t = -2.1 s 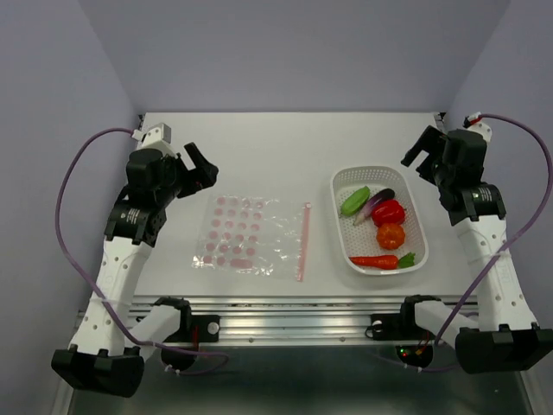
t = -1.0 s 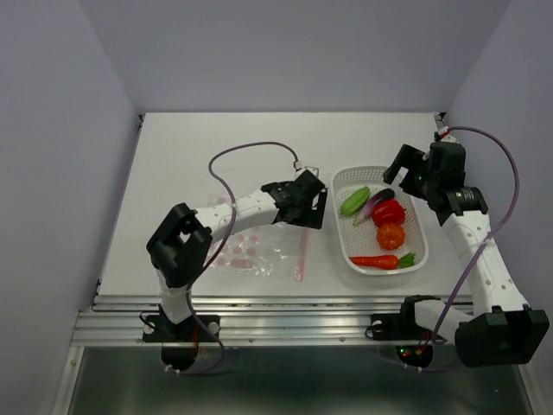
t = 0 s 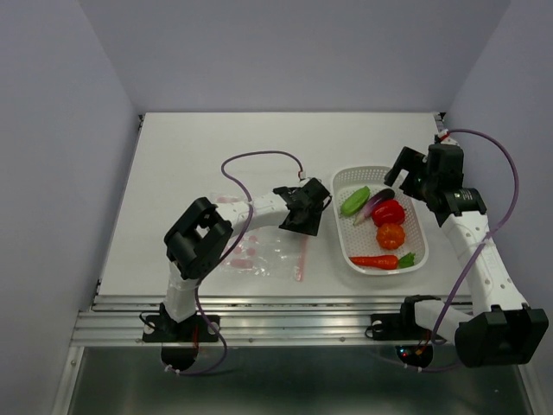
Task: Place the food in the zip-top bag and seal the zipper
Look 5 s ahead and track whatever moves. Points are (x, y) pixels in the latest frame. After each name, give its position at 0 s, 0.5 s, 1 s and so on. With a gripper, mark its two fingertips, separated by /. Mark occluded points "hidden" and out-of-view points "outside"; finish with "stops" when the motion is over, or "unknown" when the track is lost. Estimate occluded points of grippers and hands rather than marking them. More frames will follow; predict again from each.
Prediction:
clear zip-top bag with pink dots: (252, 237) (251, 237) (250, 236) (252, 234) (265, 222) (267, 220) (267, 220) (270, 217) (279, 213) (283, 206) (286, 200)
robot's left gripper: (292, 228)/(311, 233) (293, 230)/(308, 234) (298, 233)/(302, 234) (301, 233)/(301, 233) (301, 202)/(301, 202) (296, 199)/(296, 199) (296, 199)/(296, 199) (296, 195)/(296, 195) (272, 195)/(272, 195) (269, 191)/(269, 191) (270, 194)/(297, 191)
robot's right gripper: (388, 175)/(416, 188) (389, 175)/(417, 187) (390, 175)/(418, 187) (389, 177)/(418, 189) (358, 180)/(382, 184) (305, 196)/(330, 195) (297, 197)/(323, 197) (297, 203)/(309, 203) (312, 197)/(312, 197) (308, 189)/(308, 189) (302, 184)/(302, 184)

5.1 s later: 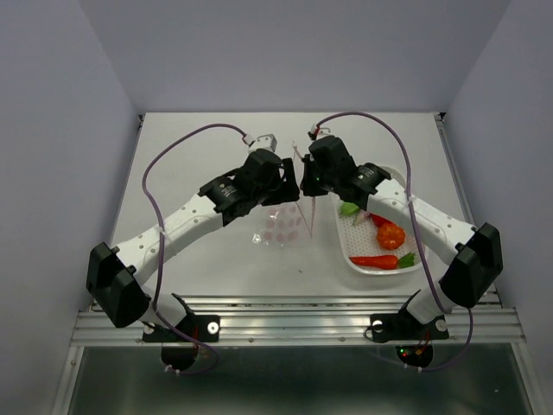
clear zip-top bag with pink dots: (287, 199) (286, 193) (290, 181) (288, 169) (261, 196) (257, 201) stops
robot's left gripper: (271, 193)/(298, 190) (279, 198)/(279, 198) (261, 171)/(261, 171) (258, 160)/(259, 160) (265, 188)/(265, 188) (271, 185)/(271, 185) (273, 185)/(273, 185) stops
robot's right gripper: (301, 185)/(301, 185) (307, 180)/(307, 180) (322, 153)/(322, 153) (318, 155)/(318, 155) (298, 177)/(324, 176) (342, 160)/(371, 166) (382, 212)/(412, 224) (378, 226)/(408, 236) (377, 234)/(406, 244) (379, 232)/(408, 242) (383, 230)/(407, 239)

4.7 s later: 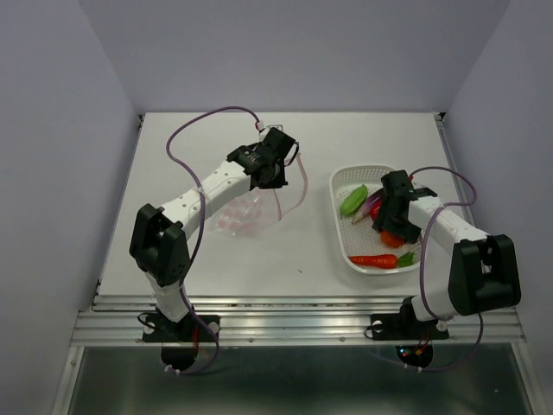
clear zip-top bag with pink dots: (257, 200) (258, 200) (260, 200) (259, 200) (258, 200) (259, 199) (259, 199) (264, 195) (266, 191) stops
orange toy pumpkin: (394, 234) (394, 230) (354, 187) (316, 168) (298, 175) (300, 182) (293, 189) (262, 200) stops
robot's right gripper: (383, 232)/(406, 241) (382, 227)/(407, 237) (349, 181)/(368, 186) (294, 168)/(307, 170) (286, 176)/(299, 179) (289, 181)/(304, 186) (274, 190)/(294, 192) (280, 176)/(304, 177) (320, 164)/(347, 172) (340, 184)/(366, 196) (339, 189)/(365, 199)

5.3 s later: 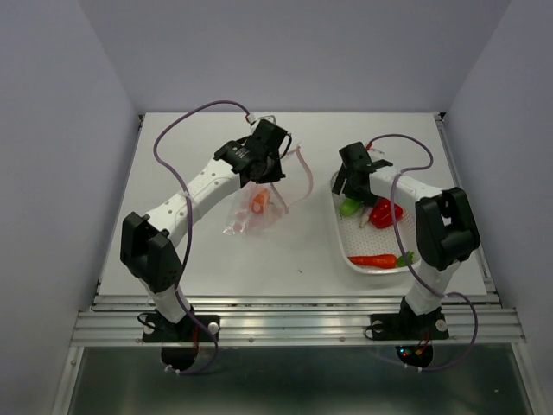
orange toy pumpkin: (260, 201) (262, 201) (263, 201) (263, 201) (262, 201) (262, 201) (263, 201) (263, 199) (255, 196) (249, 195) (249, 192)
green toy gourd: (353, 201) (355, 191) (340, 172) (302, 166) (292, 173) (293, 173) (294, 172) (291, 171) (296, 174) (288, 180) (269, 194)
robot's right gripper: (341, 194)/(365, 202) (349, 192)/(362, 197) (340, 156)/(354, 159) (291, 166)/(304, 164) (282, 171)/(295, 169) (283, 173)/(299, 171) (280, 171)/(308, 170) (286, 168)/(299, 168) (294, 175)/(306, 178) (282, 163)/(306, 168) (315, 155)/(344, 164)

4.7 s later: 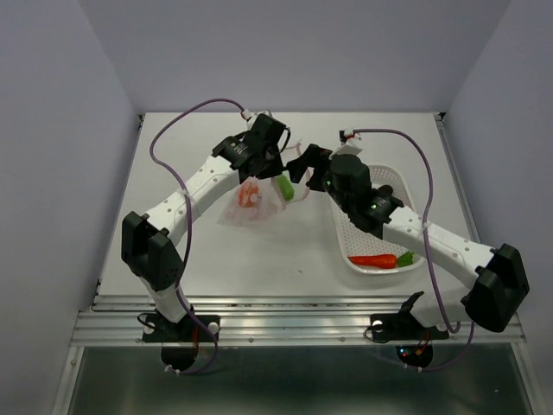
green toy gourd: (283, 182) (259, 202) (250, 210) (250, 209) (250, 209) (250, 209) (248, 209) (247, 210) stops
red bell pepper: hidden (386, 213) (386, 213) (386, 214) (380, 207) (333, 172) (303, 161) (295, 173) (290, 183) (269, 197) (269, 199)
robot's right gripper: (289, 162)/(314, 168) (353, 163)/(380, 177) (372, 195)/(397, 211) (378, 207)/(402, 222) (384, 202)/(404, 216) (321, 170)/(339, 171) (289, 156)/(305, 154) (283, 173)/(300, 171) (280, 177)/(302, 177) (277, 175)/(301, 174) (357, 145)/(383, 158)

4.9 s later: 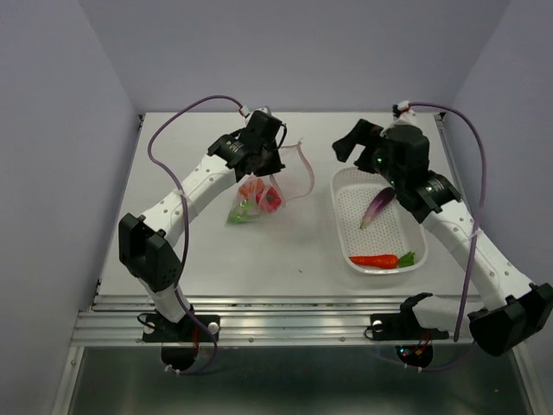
orange toy pumpkin: (251, 188) (252, 188) (253, 188) (253, 188) (257, 187) (260, 187) stops
purple eggplant: (378, 207) (378, 207) (377, 206) (382, 199) (332, 176) (291, 160) (289, 171) (286, 182) (283, 182) stops
robot's right gripper: (334, 144)/(361, 152) (361, 186)/(386, 199) (367, 199)/(387, 209) (377, 195)/(389, 201) (319, 150)/(331, 147) (283, 161)/(295, 156) (279, 175)/(292, 172) (276, 183)/(290, 180) (265, 174)/(296, 167) (360, 178)/(390, 191) (374, 228)/(401, 246)

